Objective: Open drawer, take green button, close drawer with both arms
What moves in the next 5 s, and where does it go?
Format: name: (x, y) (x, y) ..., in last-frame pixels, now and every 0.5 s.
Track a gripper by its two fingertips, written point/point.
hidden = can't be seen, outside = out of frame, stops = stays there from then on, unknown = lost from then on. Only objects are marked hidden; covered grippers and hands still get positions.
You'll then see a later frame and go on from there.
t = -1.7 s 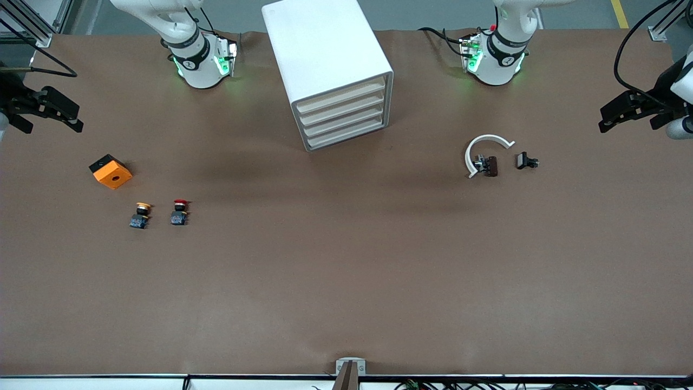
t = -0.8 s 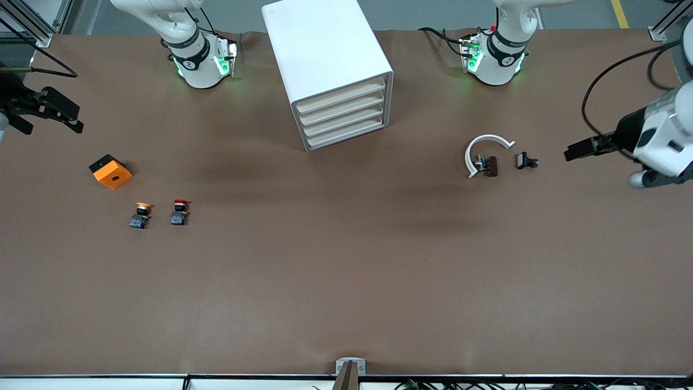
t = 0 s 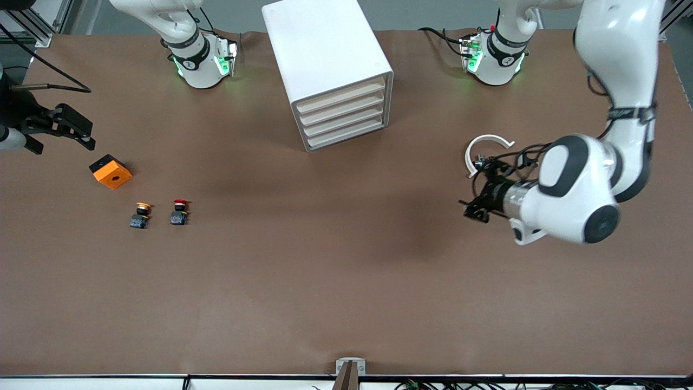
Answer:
white drawer: (335, 94) (335, 94) (335, 94) (335, 94) (335, 94) (335, 94) (335, 94) (335, 95) (339, 105) (343, 115) (345, 121)
robot's left gripper: (461, 200)/(475, 169) (425, 212)/(430, 183) (385, 183)/(390, 158) (368, 163)/(368, 143) (360, 148)/(358, 130) (350, 132)/(348, 117) (344, 121)/(343, 110) (346, 121)/(345, 119) (351, 133)/(351, 130) (355, 142)/(354, 139) (359, 152)/(359, 149)
robot's right gripper: (44, 150)/(92, 147) (60, 158)/(107, 153) (71, 166)/(118, 159) (81, 171)/(126, 164) (118, 169)/(161, 168) (168, 154)/(208, 162) (212, 145)/(245, 162) (260, 142)/(286, 167) (290, 148)/(313, 174) (302, 154)/(324, 179) (316, 147)/(337, 171)

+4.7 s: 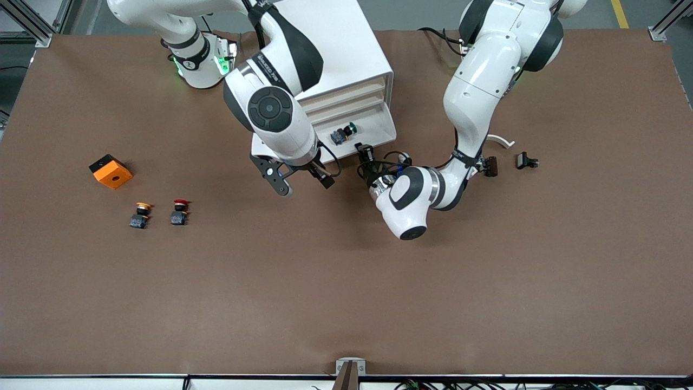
green button: (343, 133) (345, 138) (347, 143) (349, 146) (349, 146) (349, 146) (326, 152) (271, 166) (216, 180) (197, 202) (208, 208)
robot's left gripper: (356, 145)/(356, 142) (360, 155)/(360, 152) (362, 165)/(361, 157) (375, 193)/(374, 169) (415, 220)/(419, 190) (444, 237)/(455, 205) (457, 234)/(479, 209) (418, 227)/(443, 207) (374, 201)/(399, 186) (349, 177)/(374, 165) (340, 169)/(365, 158)
robot's right gripper: (304, 154)/(325, 179) (324, 143)/(344, 166) (327, 140)/(347, 161) (330, 136)/(350, 157) (333, 139)/(352, 159) (340, 146)/(351, 156) (343, 150)/(351, 159) (295, 163)/(305, 174) (209, 182)/(224, 186) (191, 210)/(204, 212) (201, 213)/(214, 214)

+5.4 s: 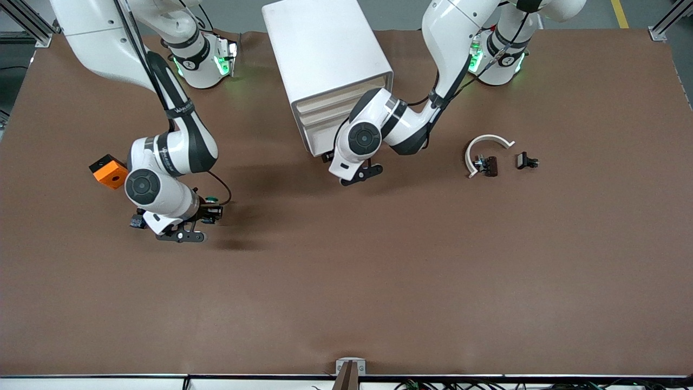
white drawer: (340, 107) (337, 100) (335, 94) stops
robot's left gripper: (330, 155)/(355, 145) (318, 138)/(344, 130) (319, 136)/(344, 127) (346, 171)/(372, 159) (441, 200)/(473, 187) (531, 202)/(565, 185) (616, 184)/(653, 167) (632, 143)/(677, 132) (620, 113)/(667, 106) (596, 103)/(643, 98) (597, 108)/(644, 103)
robot's right gripper: (203, 216)/(215, 216) (199, 221)/(212, 222) (198, 223)/(213, 224) (180, 224)/(209, 226) (153, 214)/(187, 217) (112, 195)/(150, 195) (62, 179)/(105, 180) (43, 156)/(88, 157) (32, 143)/(78, 144) stops

